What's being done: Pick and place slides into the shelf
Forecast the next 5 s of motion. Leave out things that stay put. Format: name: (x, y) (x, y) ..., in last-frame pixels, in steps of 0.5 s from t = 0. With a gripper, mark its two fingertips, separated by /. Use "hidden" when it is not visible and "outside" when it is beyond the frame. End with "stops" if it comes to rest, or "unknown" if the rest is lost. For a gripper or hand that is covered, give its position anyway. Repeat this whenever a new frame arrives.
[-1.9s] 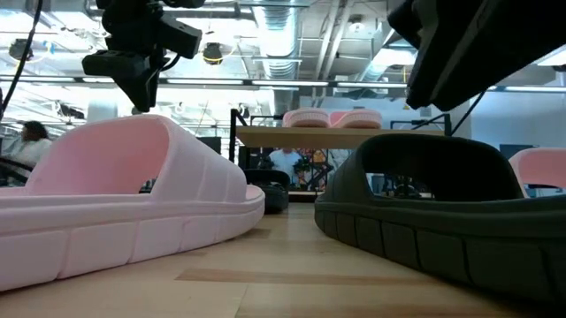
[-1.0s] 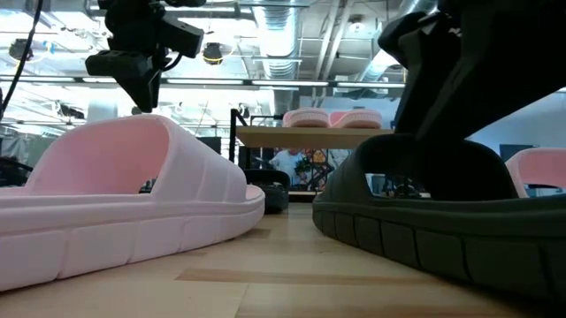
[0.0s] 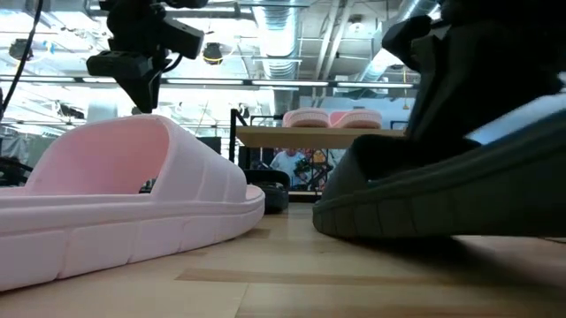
black slide sandal: (445, 184) (414, 166) (384, 149) (353, 132) (344, 146) (345, 153) (338, 166) (331, 173) (324, 180) (322, 179) (321, 177)
robot's right gripper: (399, 160)/(399, 159) (374, 130)/(374, 130) (360, 115)/(360, 115) (339, 126)/(339, 126) (335, 142)/(335, 142) (340, 146)/(340, 146) (331, 153)/(331, 153) (324, 152)/(324, 152) (317, 166)/(317, 166) stops

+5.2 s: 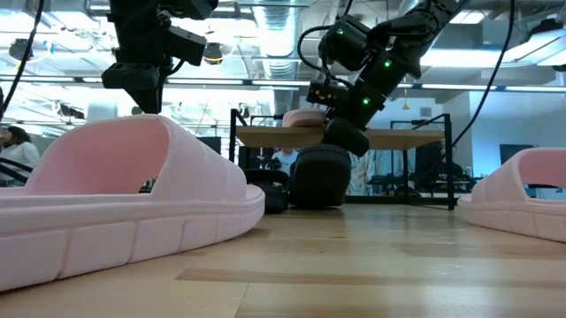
black slide sandal: (320, 177) (320, 183) (317, 189) (316, 193) stops
robot's left gripper: (156, 113)/(153, 119) (156, 113)/(153, 119) (156, 112)/(152, 119) (156, 113)/(153, 119) (158, 113)/(154, 119) (173, 117)/(171, 123) (230, 110)/(226, 110) (244, 132)/(239, 134) (242, 157)/(238, 161) (250, 171)/(246, 176) (245, 173)/(243, 174)
robot's right gripper: (314, 164)/(314, 164) (312, 167)/(312, 167) (310, 173)/(310, 173) (311, 176)/(311, 172) (310, 178)/(310, 171) (318, 145)/(319, 139) (332, 113)/(330, 117) (326, 142)/(326, 143) (321, 147)/(322, 146) (313, 149)/(314, 149) (310, 146)/(310, 146)

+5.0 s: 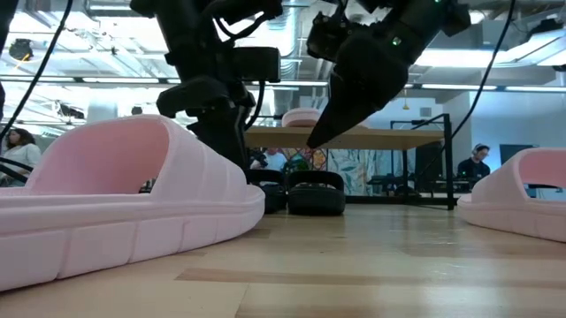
robot's left gripper: (245, 173)/(243, 174) (249, 183)/(248, 184) (251, 193)/(250, 194) (244, 205)/(243, 208) (257, 201)/(256, 203) (258, 200)/(258, 202) (258, 200)/(257, 202) (259, 199)/(259, 201) (259, 200)/(258, 202) (264, 198)/(263, 199) (268, 196)/(267, 198)
robot's right gripper: (310, 146)/(310, 146) (311, 178)/(310, 178) (309, 176)/(309, 176) (312, 186)/(313, 185) (319, 191)/(320, 190) (345, 201)/(347, 198) (348, 201)/(349, 199) (352, 204)/(354, 201) (354, 204)/(356, 201) (346, 201)/(347, 199) (340, 199)/(341, 197)

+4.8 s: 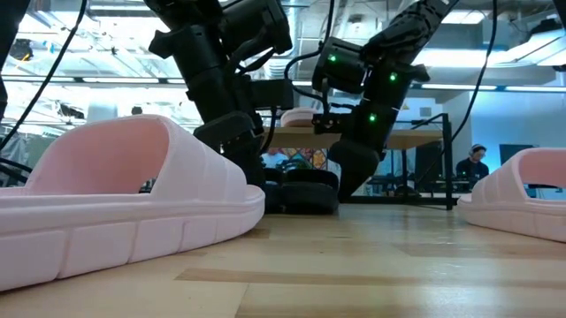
black slide sandal: (310, 193) (307, 192) (302, 190) (293, 186) (294, 190) stops
black slide sandal: (256, 191) (254, 191) (250, 191) (240, 190) stops
wooden shelf with black frame: (341, 159) (339, 159) (339, 159) (330, 159) stops
robot's left gripper: (266, 197)/(265, 199) (267, 196)/(267, 197) (253, 201)/(253, 203) (263, 199)/(263, 200) (263, 198)/(263, 200) (248, 186)/(248, 187) (186, 169)/(184, 170) (182, 179)/(182, 179) (183, 194)/(184, 194) (190, 195)/(190, 196) (201, 190)/(201, 190)
robot's right gripper: (340, 200)/(342, 197) (340, 199)/(341, 196) (333, 196)/(335, 194) (319, 187)/(321, 185) (327, 191)/(329, 189) (333, 177)/(335, 175) (316, 139)/(318, 139) stops

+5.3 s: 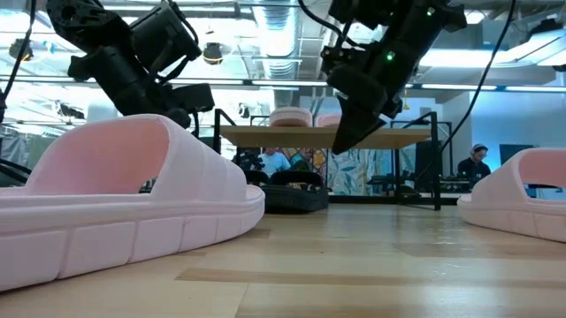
robot's left gripper: (206, 187)/(207, 187) (189, 197)/(189, 198) (189, 197)/(189, 198) (186, 202)/(186, 203) (194, 197)/(194, 198) (199, 195)/(199, 196) stops
robot's right gripper: (335, 153)/(338, 152) (321, 183)/(322, 182) (306, 183)/(307, 183) (306, 183)/(306, 183) (311, 190)/(311, 190) (315, 193)/(315, 193) (316, 194)/(316, 194) (317, 194)/(317, 194) (319, 196)/(319, 195) (320, 212)/(320, 212) (324, 212)/(324, 212)

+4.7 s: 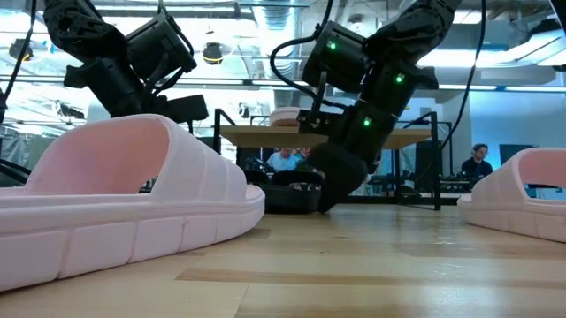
robot's left gripper: (198, 194)/(199, 195) (200, 195)/(200, 196) (201, 205)/(201, 207) (207, 203)/(208, 204) (210, 200)/(211, 201) (210, 199)/(211, 200) (210, 199)/(211, 200) (211, 197)/(213, 198) (215, 207)/(216, 208) (211, 205)/(213, 206) (209, 202)/(210, 204)
robot's right gripper: (322, 211)/(322, 211) (324, 212)/(324, 212) (323, 211)/(323, 211) (322, 211)/(322, 211) (318, 210)/(318, 210) (312, 203)/(312, 203) (311, 201)/(311, 201) (307, 201)/(307, 201) (310, 202)/(310, 202) (311, 202)/(311, 202) (315, 204)/(315, 204)

